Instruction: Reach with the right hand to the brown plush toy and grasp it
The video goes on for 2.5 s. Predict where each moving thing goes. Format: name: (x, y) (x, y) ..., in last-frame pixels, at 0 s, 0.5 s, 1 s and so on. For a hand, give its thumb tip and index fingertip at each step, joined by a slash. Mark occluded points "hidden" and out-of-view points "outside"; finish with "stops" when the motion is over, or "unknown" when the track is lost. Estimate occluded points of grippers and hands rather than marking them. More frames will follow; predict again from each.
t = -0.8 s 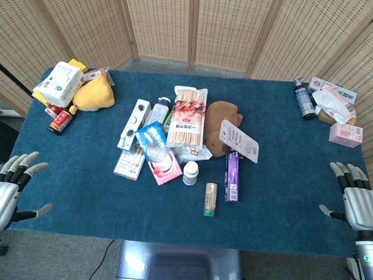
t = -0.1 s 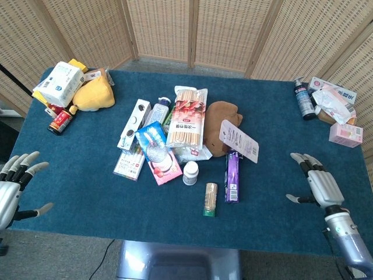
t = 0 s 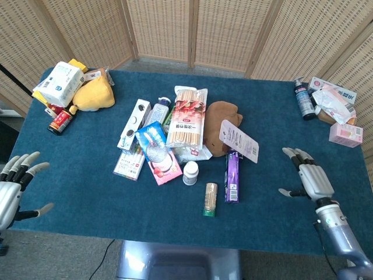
left robot hand: (54, 204)/(49, 164) (54, 202)/(50, 163) (54, 201)/(50, 162) (53, 199)/(49, 161) (51, 198)/(46, 160) (51, 197)/(46, 159)
right robot hand: (279, 190)/(283, 149) (259, 173)/(266, 134) (242, 159)/(249, 122) (233, 156)/(239, 120) (227, 151)/(235, 116) (227, 148)/(236, 114)

